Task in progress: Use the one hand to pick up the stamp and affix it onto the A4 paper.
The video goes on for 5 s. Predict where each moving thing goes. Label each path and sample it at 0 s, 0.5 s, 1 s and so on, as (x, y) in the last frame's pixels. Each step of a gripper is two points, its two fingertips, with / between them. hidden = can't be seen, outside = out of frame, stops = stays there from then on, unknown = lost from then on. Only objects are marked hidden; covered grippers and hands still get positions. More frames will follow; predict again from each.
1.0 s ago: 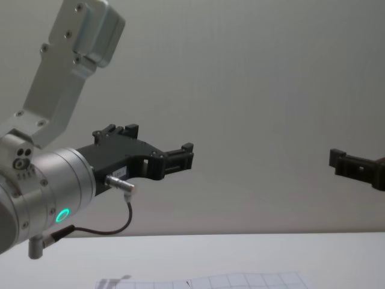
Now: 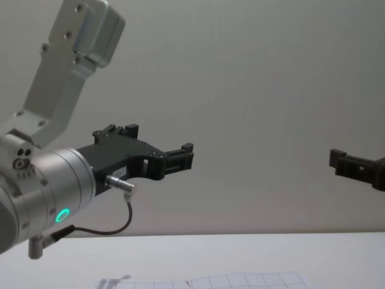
wooden stamp: hidden hidden hidden hidden hidden hidden hidden hidden (381, 241) (309, 240) hidden
right gripper: (335, 157)/(384, 141) outside outside outside outside outside outside outside (376, 236)/(384, 229) (303, 235)/(318, 226) outside

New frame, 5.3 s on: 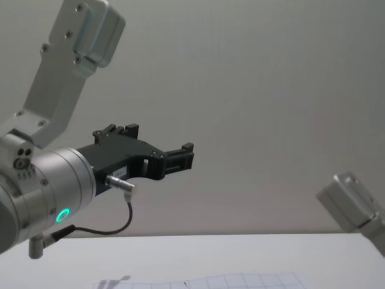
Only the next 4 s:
wooden stamp: hidden hidden (236, 247) (270, 220) (343, 221) hidden hidden hidden hidden
white grid paper: (215, 284) (212, 286) (207, 283) stops
right gripper: outside outside (232, 246)/(247, 235) (266, 218)/(280, 208) (339, 217)/(352, 208) outside outside outside outside

